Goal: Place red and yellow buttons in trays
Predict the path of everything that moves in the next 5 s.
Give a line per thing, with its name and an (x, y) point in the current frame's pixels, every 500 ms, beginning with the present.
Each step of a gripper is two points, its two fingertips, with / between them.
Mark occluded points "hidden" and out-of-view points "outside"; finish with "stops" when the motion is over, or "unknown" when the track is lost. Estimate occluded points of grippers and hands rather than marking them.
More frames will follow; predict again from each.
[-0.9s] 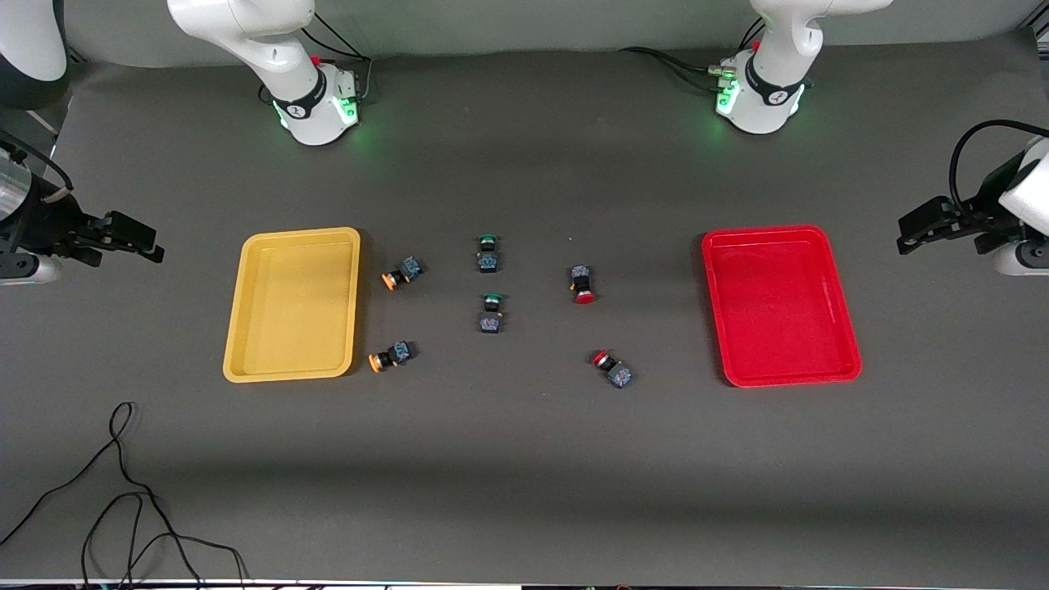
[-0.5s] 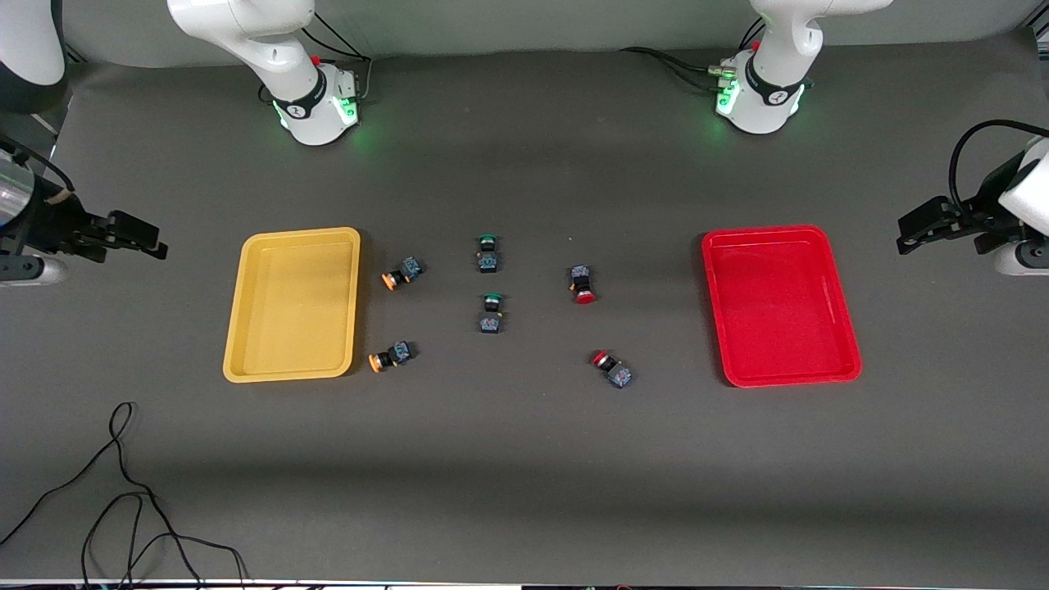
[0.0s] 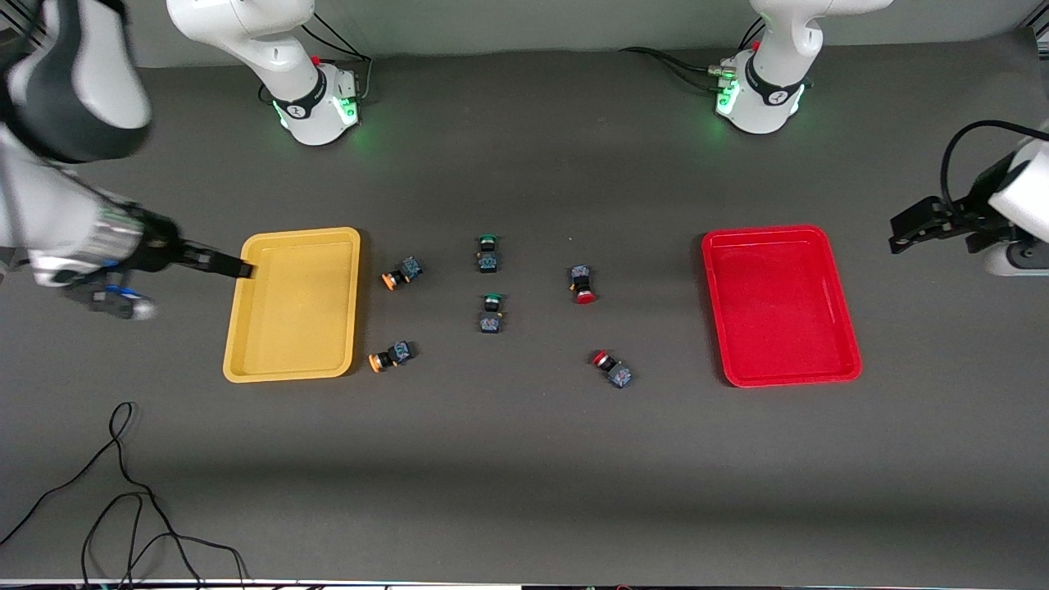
yellow button: (402, 274) (402, 274) (402, 274) (402, 276) (368, 282) (283, 281) (293, 279) (298, 282) hidden (300, 284) (300, 284)
red button: (582, 284) (582, 284) (582, 284) hidden hidden hidden hidden (767, 303) (776, 311) (773, 321) (769, 325)
robot's left gripper: (893, 248)/(964, 247) (738, 238)/(804, 236) (616, 262)/(669, 258) (574, 279)/(619, 274) (569, 289)/(610, 285) (572, 289)/(595, 286) (587, 305)/(605, 302) (699, 309)/(719, 306) (782, 319)/(801, 318) (760, 329)/(789, 327) (739, 336)/(788, 335)
robot's right gripper: (210, 259)/(253, 273) (337, 257)/(371, 281) (391, 254)/(420, 278) (397, 268)/(417, 287) (382, 280)/(394, 291) (278, 278)/(290, 289) (290, 278)/(302, 288) (284, 276)/(310, 302) (333, 308)/(357, 343) (380, 339)/(402, 375) (388, 347)/(403, 376)

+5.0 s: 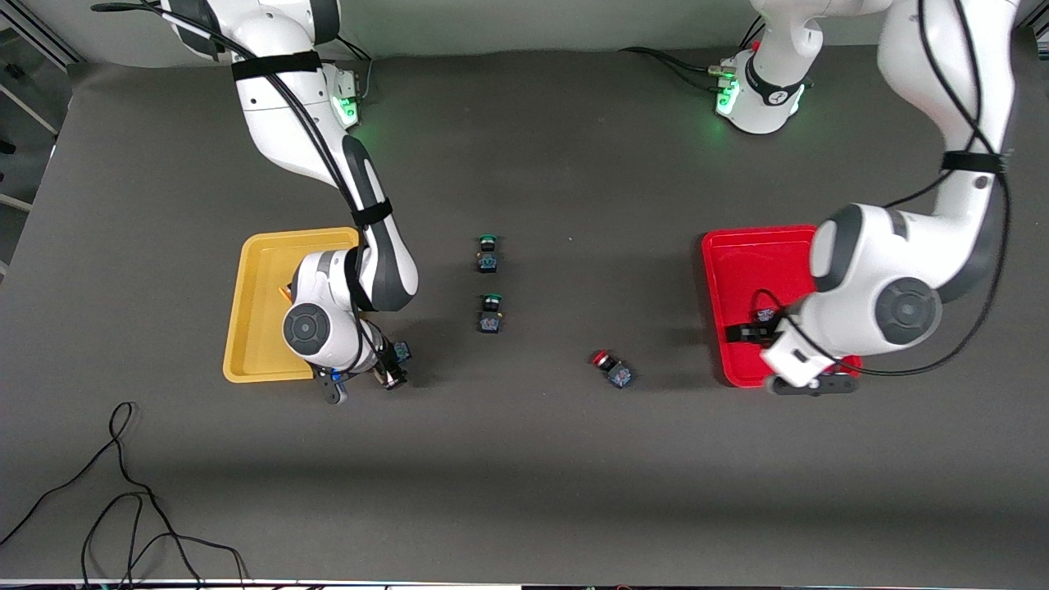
yellow button: (390, 356) (384, 359) (298, 341) (303, 335) (307, 334) stops
red button: (613, 369) (613, 369) (613, 369) (610, 372) (657, 360) (752, 335) (809, 324) stops
robot's left gripper: (730, 337)/(778, 334) (633, 372)/(675, 352) (600, 391)/(634, 366) (597, 383)/(620, 366) (629, 380)/(644, 370) (744, 337)/(764, 333) (801, 323)/(820, 323) (804, 322)/(842, 326) (877, 287)/(937, 296) (888, 232)/(957, 243) (890, 218)/(960, 229)
robot's right gripper: (389, 349)/(402, 374) (383, 352)/(392, 369) (297, 336)/(309, 351) (295, 325)/(306, 339) (305, 326)/(321, 347) (285, 327)/(311, 356) (238, 313)/(272, 336) (191, 315)/(237, 327) (121, 277)/(178, 282) (112, 250)/(172, 250) (119, 246)/(179, 244)

